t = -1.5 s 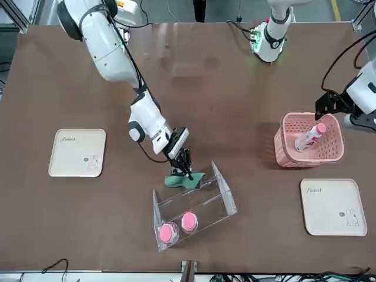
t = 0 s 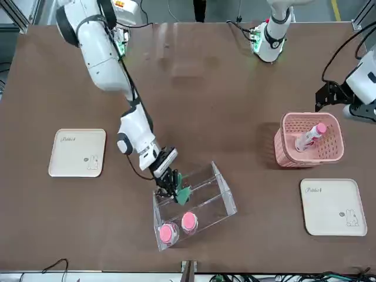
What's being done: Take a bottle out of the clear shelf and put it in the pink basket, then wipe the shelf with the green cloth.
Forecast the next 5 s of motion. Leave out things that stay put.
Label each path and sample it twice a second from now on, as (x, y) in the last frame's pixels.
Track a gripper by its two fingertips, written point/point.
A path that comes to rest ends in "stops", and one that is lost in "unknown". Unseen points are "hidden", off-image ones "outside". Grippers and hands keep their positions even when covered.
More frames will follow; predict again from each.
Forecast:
green cloth: (180, 192) (178, 192) (184, 186) (192, 183) (194, 185) (183, 193) (166, 200) (144, 191) (136, 156) (99, 156) (79, 145)
left gripper: (178, 199)/(175, 200) (180, 198)/(177, 199) (191, 191)/(188, 191) (198, 189)/(195, 190) (194, 193)/(191, 194) (179, 206)/(176, 207) (160, 210)/(158, 211) (142, 191)/(140, 192) (129, 162)/(126, 163) (95, 150)/(93, 152) (70, 138)/(69, 140)
right gripper: (316, 111)/(318, 110) (314, 110)/(316, 109) (315, 110)/(317, 109) (316, 111)/(318, 110) (315, 113)/(317, 112) (314, 115)/(317, 113) (324, 114)/(326, 113) (326, 115)/(328, 113) (324, 115)/(327, 114) (320, 115)/(323, 113) (321, 115)/(323, 113)

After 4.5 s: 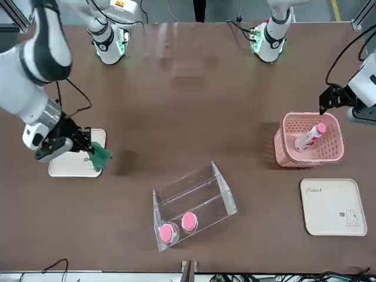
green cloth: (99, 156) (79, 145) (72, 143) (68, 143) (65, 144) (61, 145) (58, 148) (56, 151) stops
left gripper: (95, 150)/(93, 152) (70, 138)/(69, 140) (64, 136)/(64, 138) (60, 135)/(60, 137) (56, 135)/(55, 138) (50, 139)/(49, 141) (47, 145)/(44, 149) (43, 146)/(35, 156) (35, 146)/(22, 163) (29, 150)/(12, 168) (43, 146)/(21, 157)

